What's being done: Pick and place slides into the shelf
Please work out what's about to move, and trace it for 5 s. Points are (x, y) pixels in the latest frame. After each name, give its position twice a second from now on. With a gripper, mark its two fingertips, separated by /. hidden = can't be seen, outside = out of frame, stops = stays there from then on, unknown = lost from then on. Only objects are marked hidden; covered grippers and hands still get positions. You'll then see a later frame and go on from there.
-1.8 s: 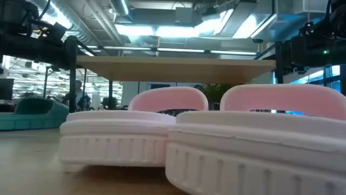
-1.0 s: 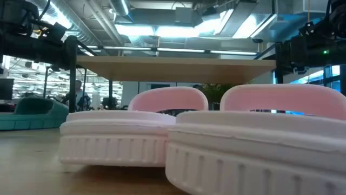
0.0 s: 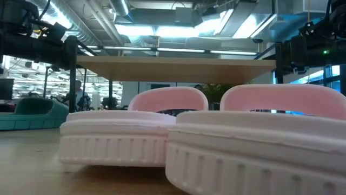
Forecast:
robot's right gripper: (262, 61)/(266, 65) (262, 61)/(266, 65) (262, 52)/(266, 58) (263, 52)/(266, 59) (273, 14)/(272, 23) outside outside outside outside outside outside

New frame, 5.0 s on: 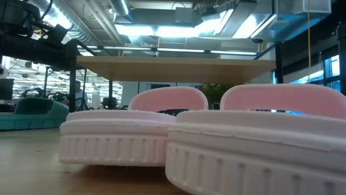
pink slide sandal: hidden hidden hidden hidden (332, 43) (258, 20) (208, 10) (205, 27) (201, 47) (198, 55) (198, 55)
wooden shelf with black frame: (177, 75) (177, 75) (177, 75) (177, 75) (177, 75) (177, 75) (177, 75) (179, 75) (184, 76) stops
robot's right gripper: outside outside outside outside outside outside (203, 5)/(204, 5) (199, 26)/(199, 26) (188, 59)/(188, 59) (190, 64)/(190, 63) (189, 65)/(190, 64)

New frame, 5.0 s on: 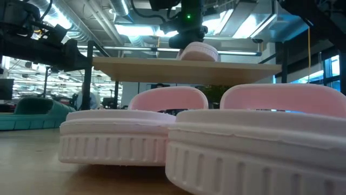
robot's right gripper: (189, 65)/(190, 64) (189, 65)/(190, 64) (188, 66)/(191, 63) (188, 65)/(190, 63) (187, 64)/(190, 62) (187, 65)/(190, 61) (185, 67)/(191, 59) (185, 67)/(191, 59) (184, 66)/(192, 59) (183, 65)/(193, 58) (184, 48)/(195, 43)

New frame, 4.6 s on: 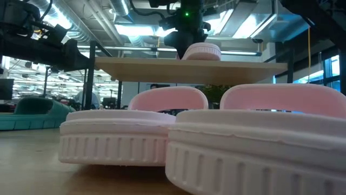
robot's right gripper: (183, 65)/(193, 58) (185, 39)/(196, 36) outside outside outside/(345, 19) outside outside outside outside outside outside

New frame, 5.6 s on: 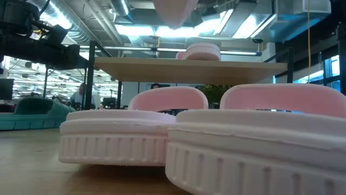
pink slide sandal: (200, 54) (200, 54) (200, 54) (201, 54) (203, 54) (204, 54) (207, 53) stops
pink slide sandal: (175, 7) (160, 5) (158, 32) (160, 41) (162, 51) (164, 55) (165, 54) (163, 51) (164, 49) stops
wooden shelf with black frame: (189, 76) (189, 76) (189, 76) (190, 76) (191, 76) (193, 76) (195, 75) stops
robot's right gripper: outside (165, 1)/(165, 1) (161, 33)/(161, 33) (160, 52)/(161, 51) (163, 62)/(163, 61) (163, 63)/(164, 63) (163, 60)/(163, 60) (165, 58)/(165, 58) (167, 53)/(167, 53) (166, 53)/(166, 53) (166, 58)/(166, 58)

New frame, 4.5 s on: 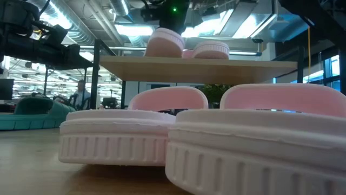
pink slide sandal: (165, 45) (164, 48) (162, 50) (161, 53) (161, 52) (161, 51) stops
robot's right gripper: (166, 53)/(166, 53) (166, 58)/(166, 58) (165, 60)/(166, 58) (165, 62)/(167, 58) (164, 61)/(166, 57) (160, 57)/(163, 54) (160, 57)/(164, 54) (160, 55)/(164, 53) (159, 55)/(164, 52) stops

